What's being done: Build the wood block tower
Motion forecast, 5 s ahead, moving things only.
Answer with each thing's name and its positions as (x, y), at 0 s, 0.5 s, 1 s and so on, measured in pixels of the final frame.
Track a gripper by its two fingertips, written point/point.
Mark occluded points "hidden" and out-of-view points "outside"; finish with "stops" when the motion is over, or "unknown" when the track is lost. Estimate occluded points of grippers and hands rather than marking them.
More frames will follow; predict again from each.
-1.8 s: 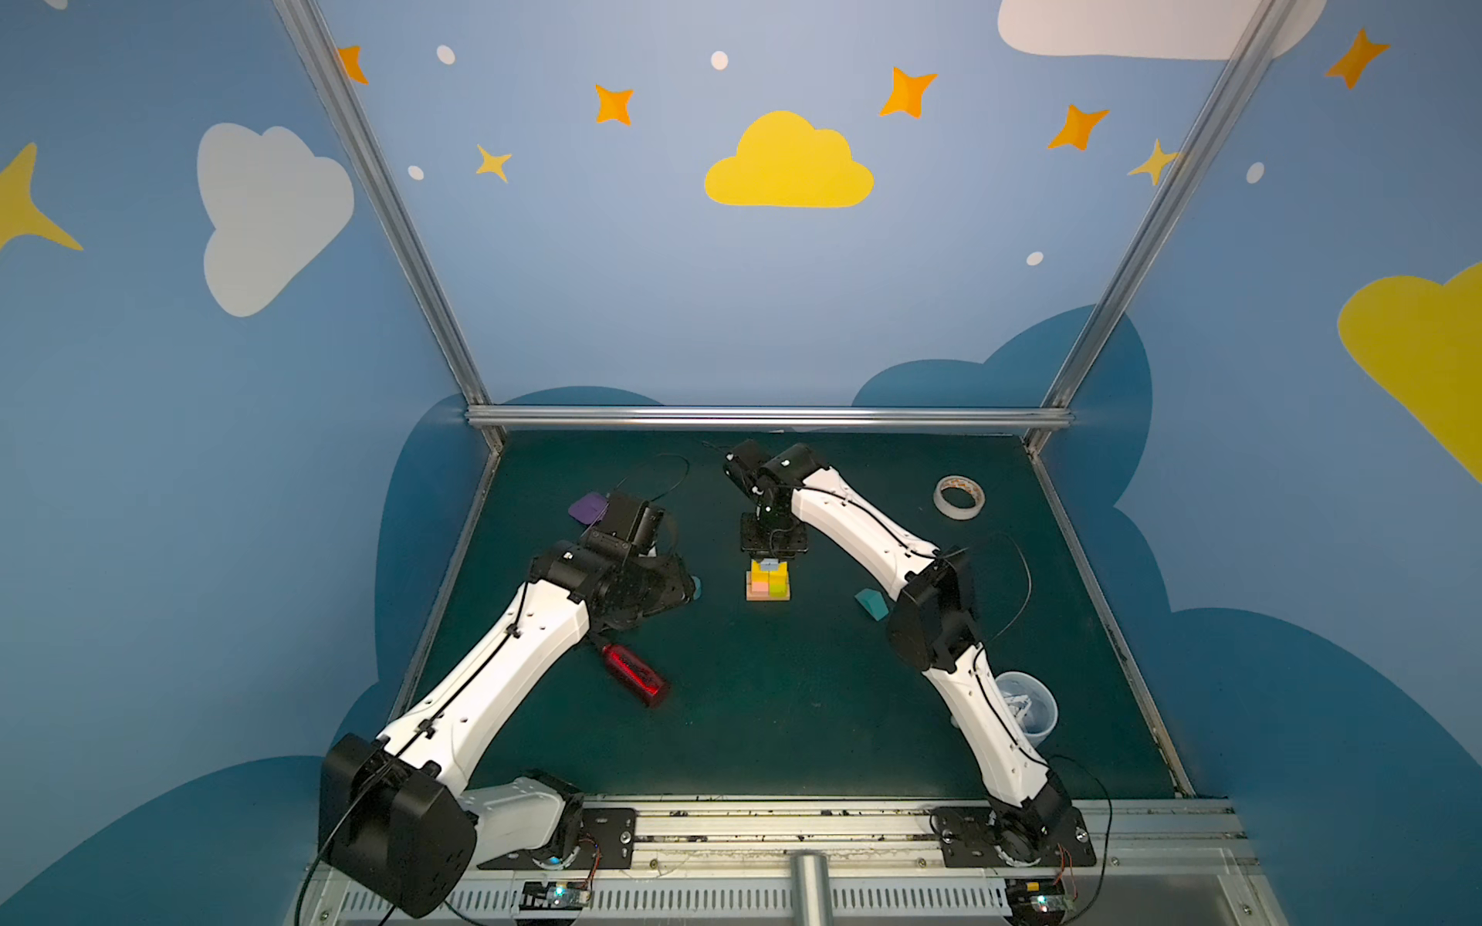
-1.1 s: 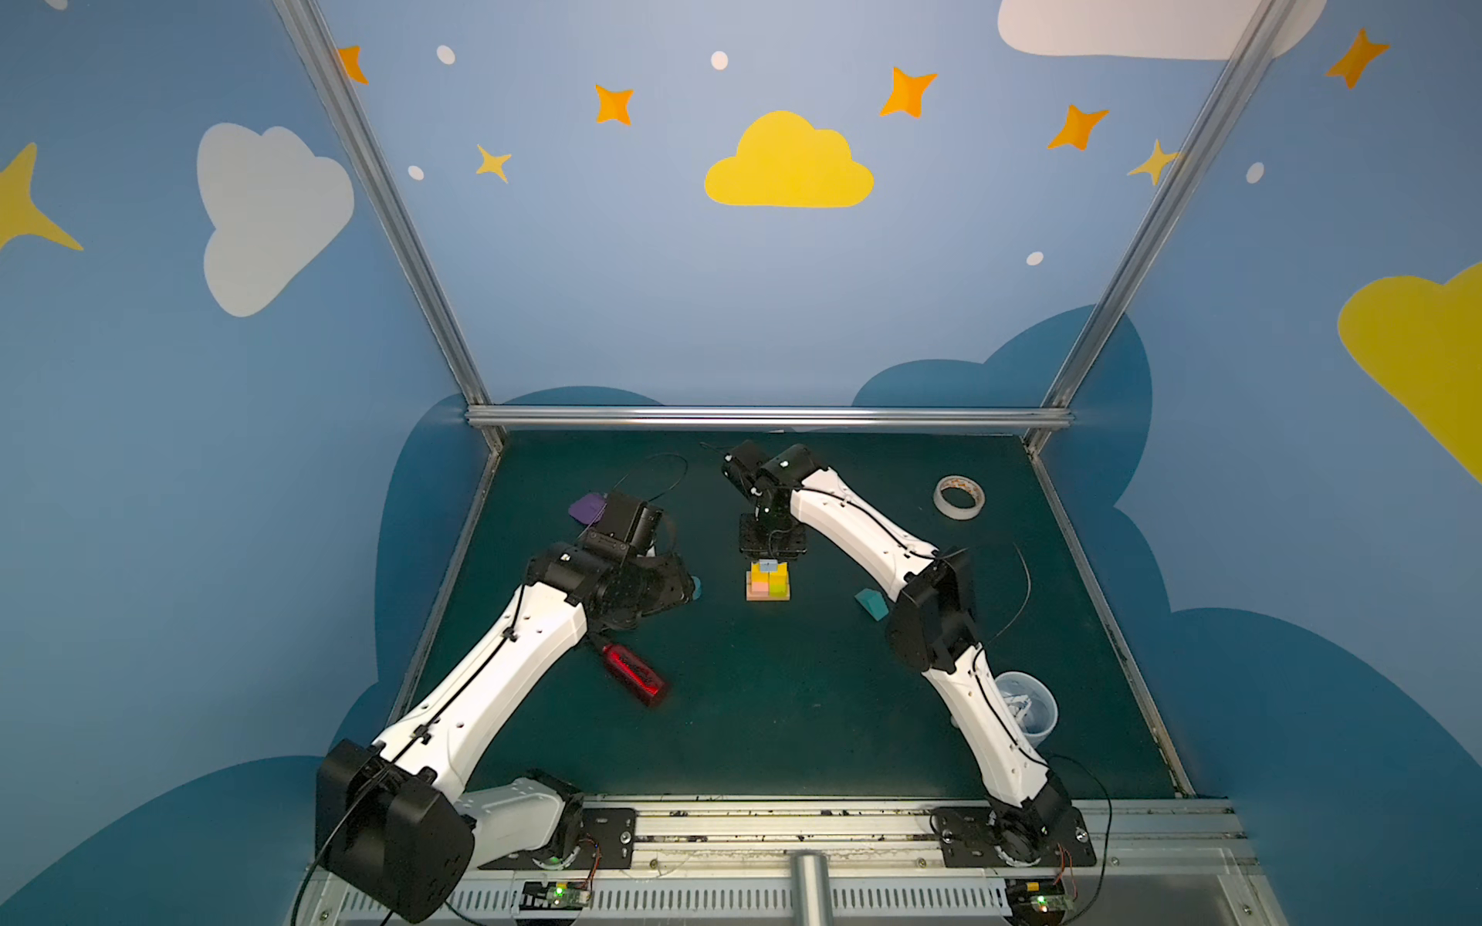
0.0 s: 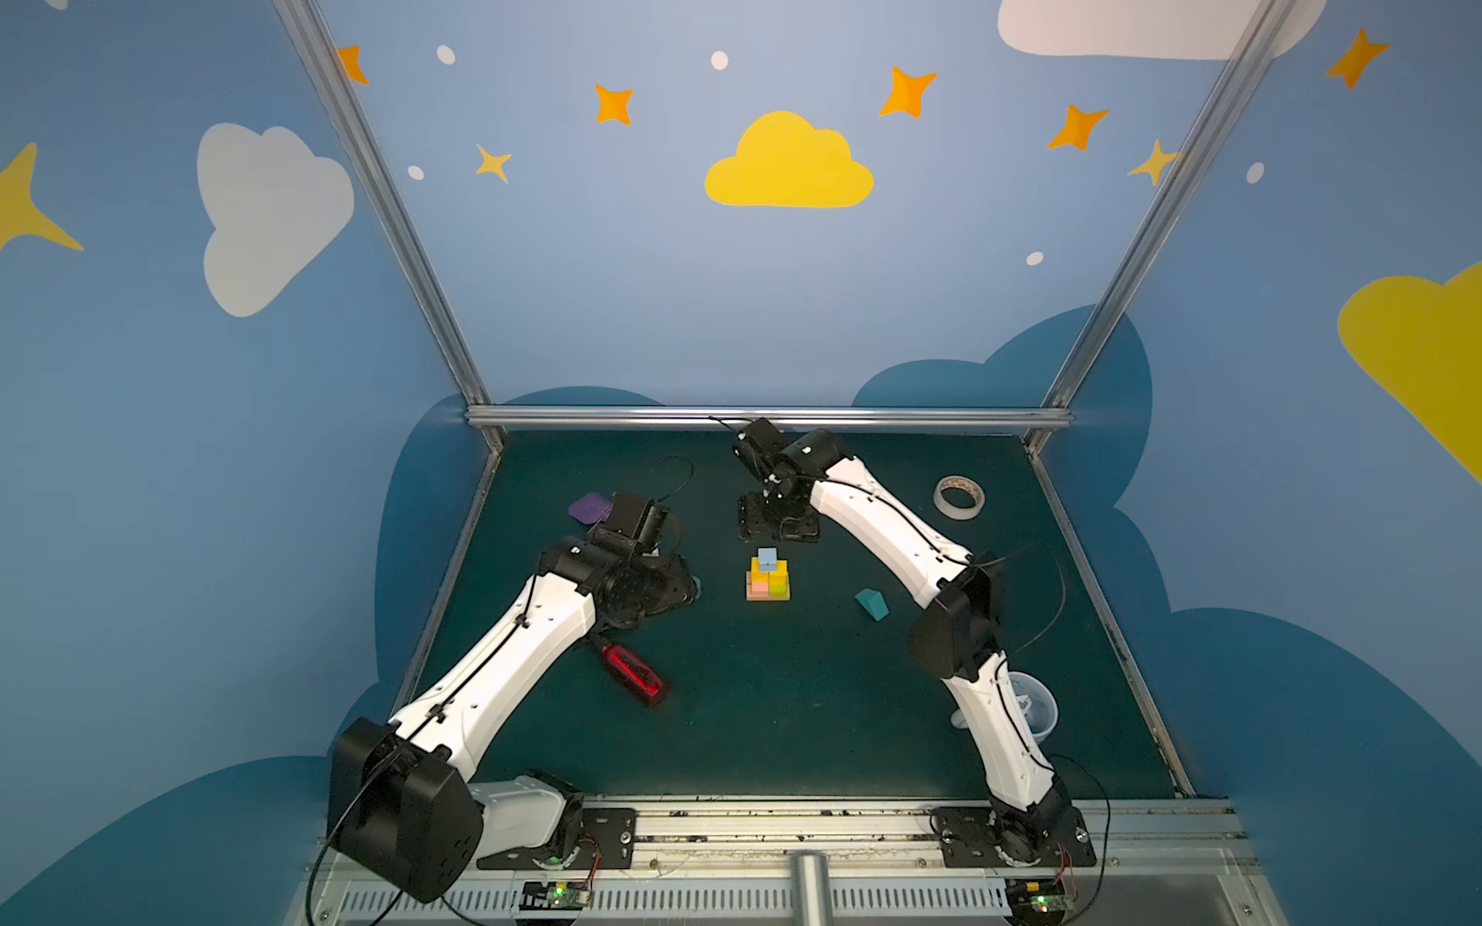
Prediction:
left gripper: (688, 602)/(688, 576) (704, 583)/(665, 588) (706, 581)/(665, 584) (708, 582)/(669, 586) (711, 583)/(674, 588) (711, 583)/(674, 588) (711, 583)/(674, 588) (711, 583)/(674, 588) (709, 586)/(676, 588) (702, 588)/(683, 590) (706, 566)/(687, 569)
right gripper: (750, 539)/(790, 539) (808, 530)/(838, 544) (819, 543)/(838, 564) (839, 558)/(853, 581) (860, 573)/(870, 598) stops

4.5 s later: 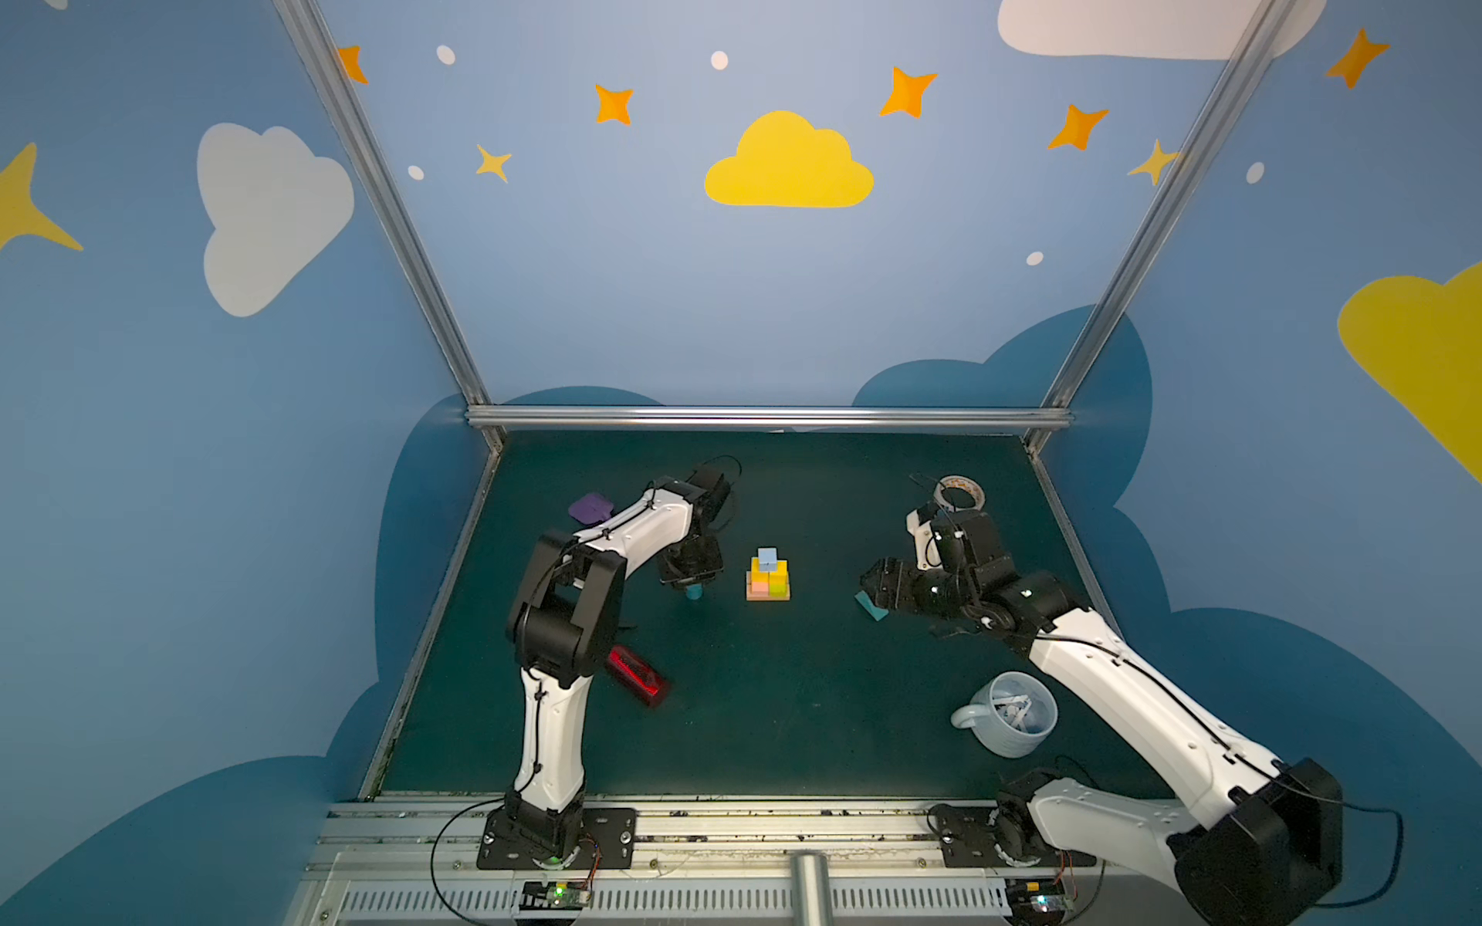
teal cylinder block: (692, 590) (697, 567) (723, 533) (759, 546) stops
left gripper: (702, 588)/(683, 590) (706, 565)/(688, 567) (732, 531)/(714, 532) (768, 544)/(750, 544) stops

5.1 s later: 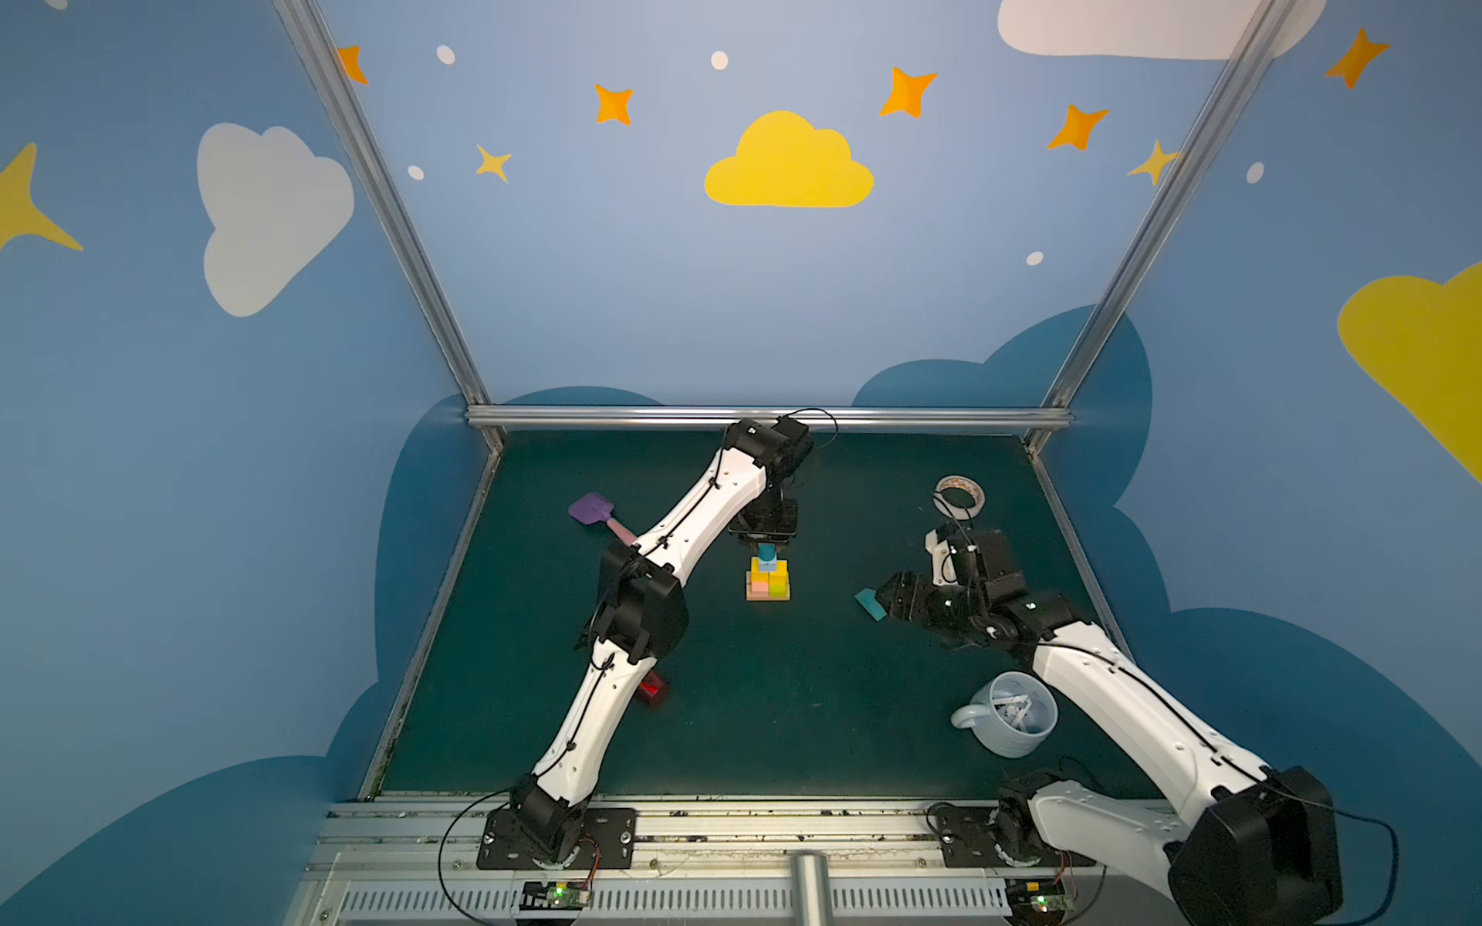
left gripper: (778, 546)/(757, 546) (778, 546)/(757, 546) (778, 546)/(757, 546) (778, 546)/(757, 546) (786, 543)/(750, 543) (786, 526)/(744, 526) (767, 524)/(739, 514) (737, 566)/(733, 537) (724, 580)/(724, 547) (720, 586)/(720, 552) (716, 592)/(716, 557)

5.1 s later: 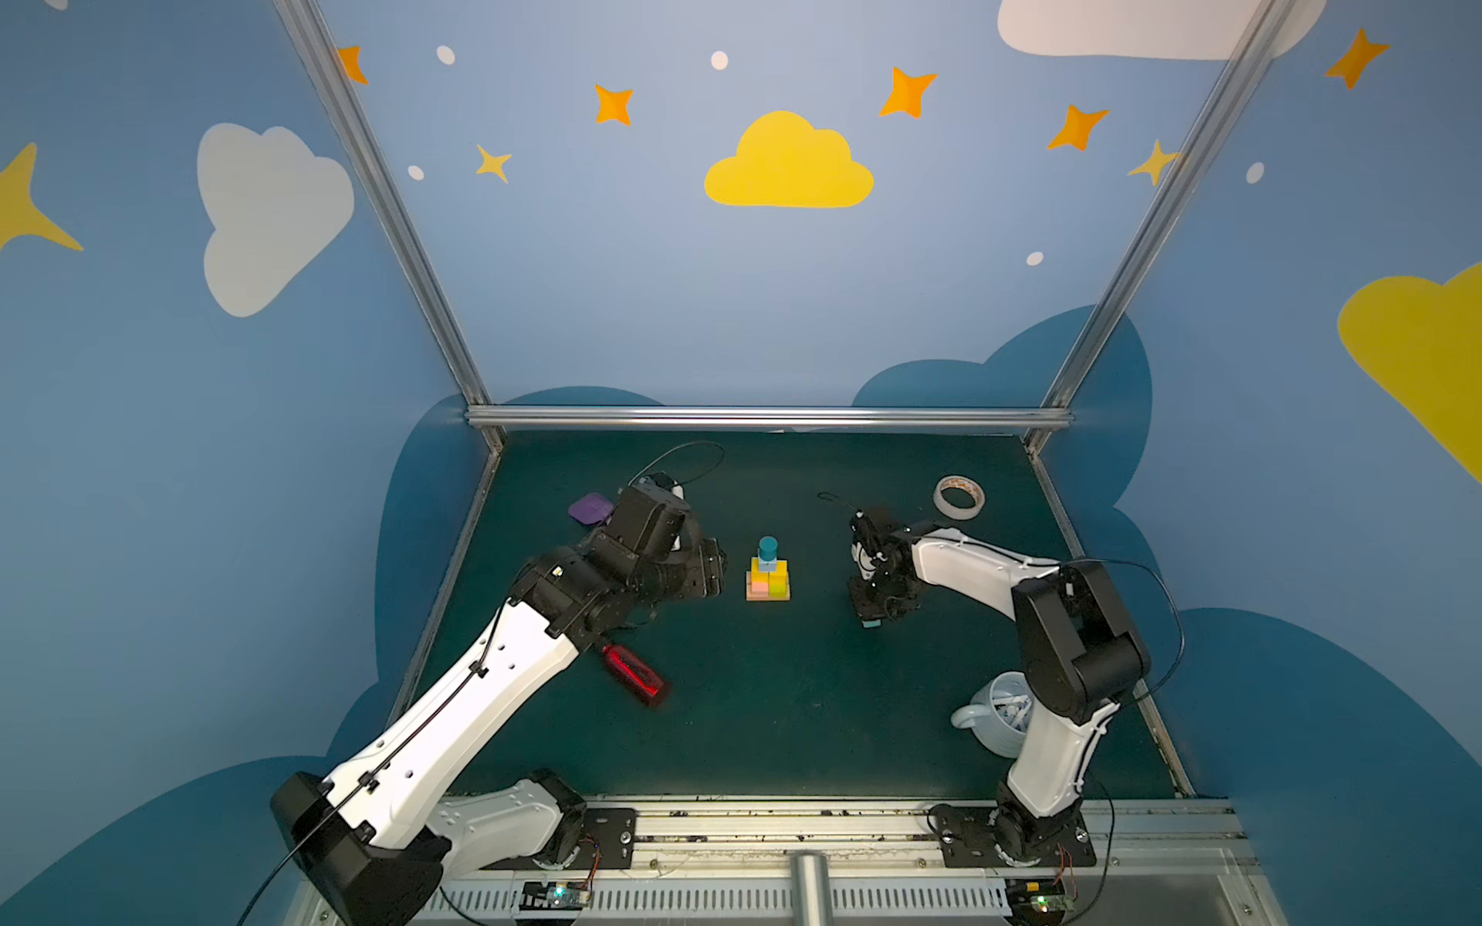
teal triangular roof block: (871, 609) (855, 551) (832, 513) (800, 505) (774, 505) (765, 518) (766, 530) stops
left gripper: (716, 593)/(716, 558) (700, 597)/(698, 561) (684, 601)/(681, 564) (667, 606)/(663, 569) (653, 612)/(647, 575) stops
right gripper: (861, 604)/(878, 618) (851, 546)/(863, 563) (834, 508)/(842, 526) (805, 499)/(811, 517) (781, 498)/(785, 516) (771, 510)/(776, 529) (771, 520)/(775, 539) stops

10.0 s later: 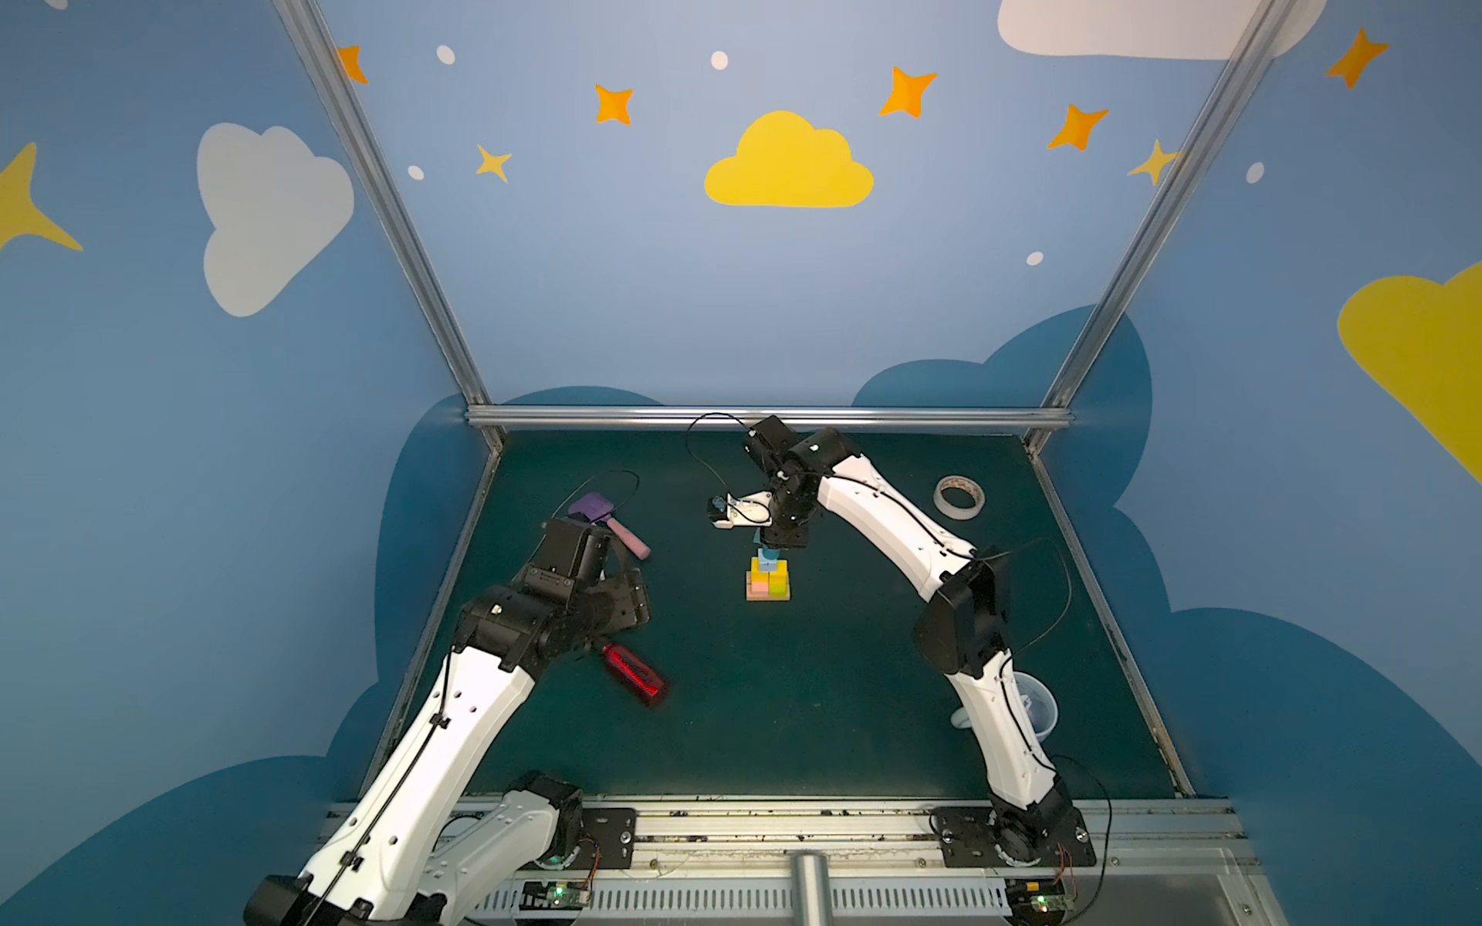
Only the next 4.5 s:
left gripper: (644, 618)/(637, 581) (644, 618)/(637, 581) (644, 618)/(637, 581) (644, 618)/(637, 581) (647, 617)/(640, 580) (654, 610)/(648, 574) (668, 598)/(663, 565) (679, 593)/(674, 564) (688, 595)/(682, 566) (696, 597)/(689, 568)
right gripper: (769, 523)/(766, 544) (769, 522)/(766, 545) (769, 522)/(766, 546) (770, 518)/(768, 544) (773, 505)/(774, 529) (799, 498)/(810, 525) (837, 505)/(859, 536) (837, 518)/(853, 544) (822, 523)/(838, 545) (807, 528)/(823, 546)

